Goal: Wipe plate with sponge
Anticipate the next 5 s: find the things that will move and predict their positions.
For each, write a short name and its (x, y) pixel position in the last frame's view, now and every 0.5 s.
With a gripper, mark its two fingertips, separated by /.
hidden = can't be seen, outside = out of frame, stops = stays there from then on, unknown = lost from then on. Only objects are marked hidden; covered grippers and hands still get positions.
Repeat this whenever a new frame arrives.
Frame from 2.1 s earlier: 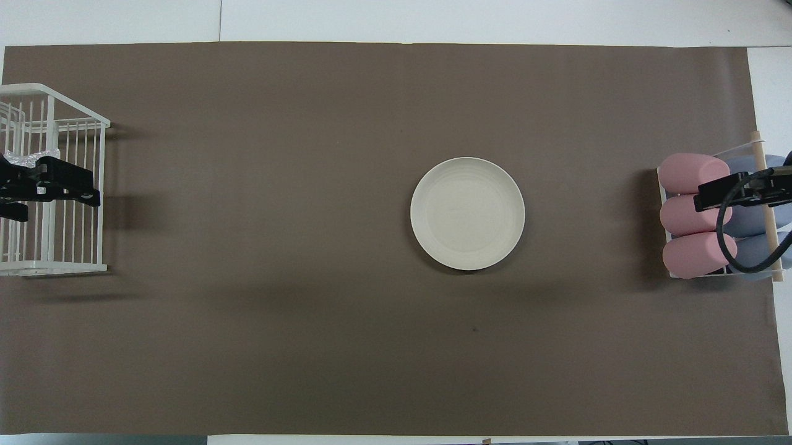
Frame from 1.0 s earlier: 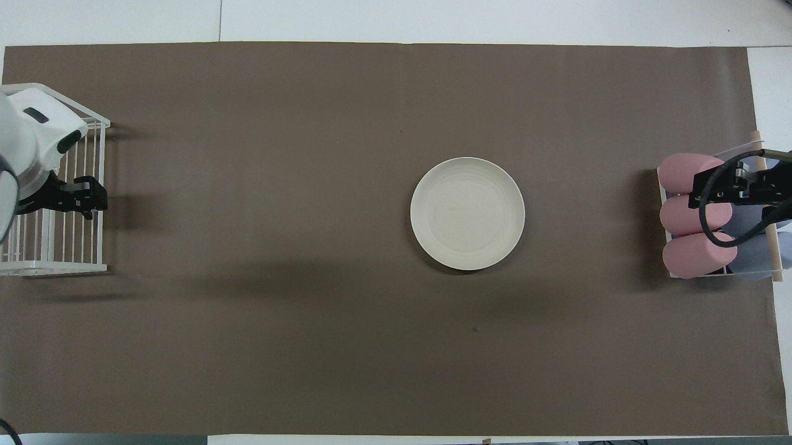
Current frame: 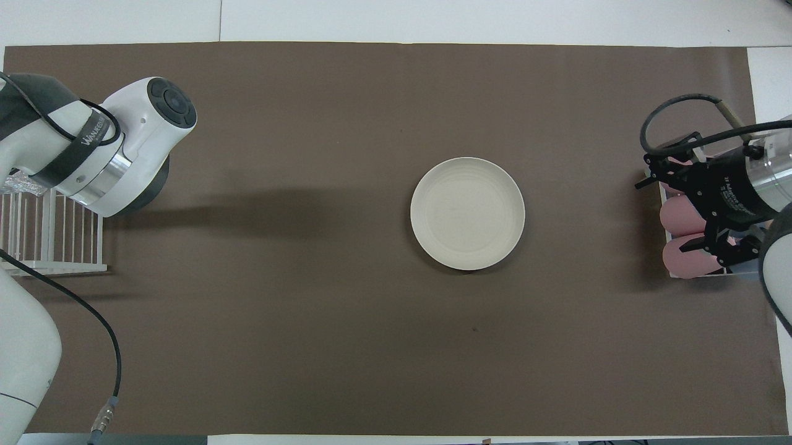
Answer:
silver mesh sponge: (30, 171) (27, 173) (25, 177) (56, 198) (127, 220) (206, 257) (256, 284) (283, 296) (290, 304) stops
robot's left gripper: (71, 185)/(8, 169) (38, 180)/(34, 179) (41, 176)/(38, 176) (62, 189)/(59, 189) (104, 208)/(102, 210) (179, 250)/(179, 251) (227, 284)/(226, 284) (255, 297)/(256, 298) (261, 308)/(261, 308) stops
robot's right gripper: (684, 241)/(642, 184) (643, 253)/(616, 189) (601, 266)/(585, 199) (530, 278)/(520, 209) (456, 297)/(455, 227) (407, 310)/(405, 242) (376, 312)/(383, 243) (323, 346)/(331, 279) (317, 335)/(325, 272) (300, 328)/(304, 296) (301, 315)/(302, 308)

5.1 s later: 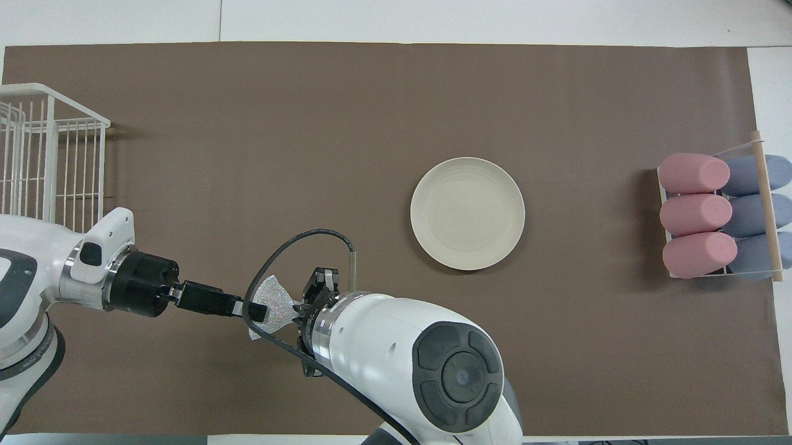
silver mesh sponge: (287, 307) (349, 280) (413, 258) (434, 253) (455, 241) (473, 229) (453, 238) (459, 235) (473, 228) (453, 239) (434, 240)
robot's left gripper: (263, 312)/(264, 312) (241, 313)/(244, 311) (211, 308)/(200, 306) (179, 281)/(151, 285) (180, 276)/(143, 281) (178, 263)/(140, 270) (171, 264)/(131, 270) stops
robot's right gripper: (301, 315)/(302, 308) (351, 284)/(351, 279) (432, 240)/(431, 237) (443, 250)/(441, 247) (465, 233)/(463, 230) (486, 222)/(484, 219) (464, 233)/(462, 229) (460, 232)/(459, 229) (487, 219)/(485, 216) (462, 231)/(461, 228) (446, 240)/(444, 236)

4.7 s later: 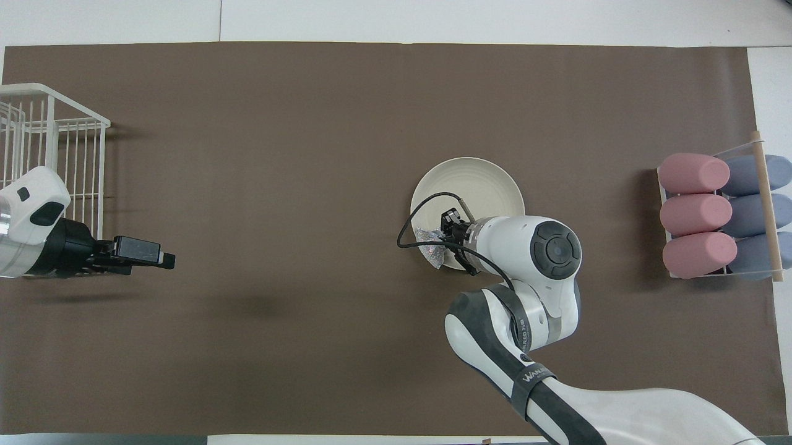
silver mesh sponge: (438, 247) (431, 235) (437, 238) (441, 262) (409, 286) (398, 288) (396, 289) stops
robot's left gripper: (169, 261)/(129, 267) (170, 261)/(130, 267) (194, 260)/(153, 270) (229, 244)/(206, 266) (253, 236)/(249, 268) (304, 249)/(301, 282) (354, 254)/(347, 287) (370, 257)/(362, 288) (373, 280)/(372, 282) (371, 280)/(371, 282) (365, 279)/(365, 281)
robot's right gripper: (446, 240)/(444, 237) (443, 238)/(441, 234) (442, 229)/(441, 225) (476, 259)/(474, 254) (419, 289)/(418, 283) (413, 287)/(411, 281) (409, 291)/(407, 285) (408, 292)/(407, 287) (406, 294)/(405, 288) (410, 305)/(405, 286) (492, 321)/(451, 265)

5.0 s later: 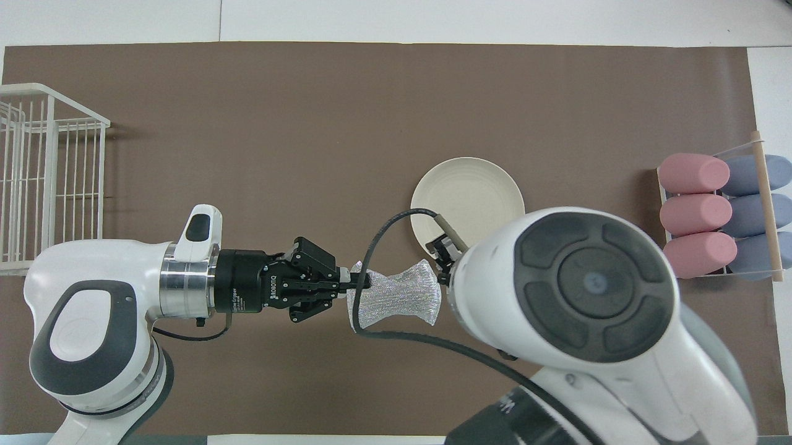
silver mesh sponge: (394, 294) (353, 285) (274, 258) (209, 250) (152, 251) (85, 261) (23, 260) hidden hidden hidden hidden
robot's left gripper: (366, 279)/(365, 281) (326, 270)/(325, 272) (259, 242)/(258, 244) (189, 231)/(187, 233) (131, 235)/(129, 236) (78, 243)/(75, 245) (15, 243)/(11, 244) outside outside (35, 183)/(31, 183) (37, 182)/(26, 183)
robot's right gripper: (488, 322)/(448, 265) (628, 276)/(564, 240) (721, 237)/(652, 223) (747, 210)/(681, 209) (778, 216)/(711, 217) (781, 213)/(714, 215) (780, 212)/(713, 214) (785, 208)/(716, 210) stops

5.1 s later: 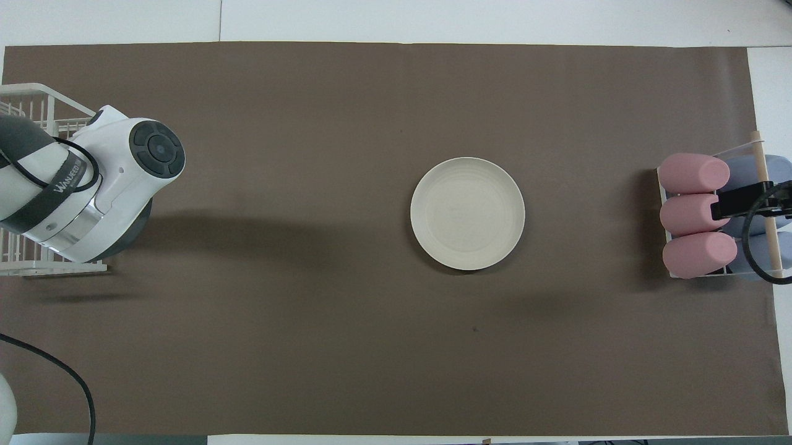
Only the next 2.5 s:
robot's left gripper: (41, 181)/(22, 184) (65, 175)/(1, 186) (78, 164)/(14, 186) (79, 186)/(17, 218) (116, 219)/(54, 237) (114, 207)/(50, 217)

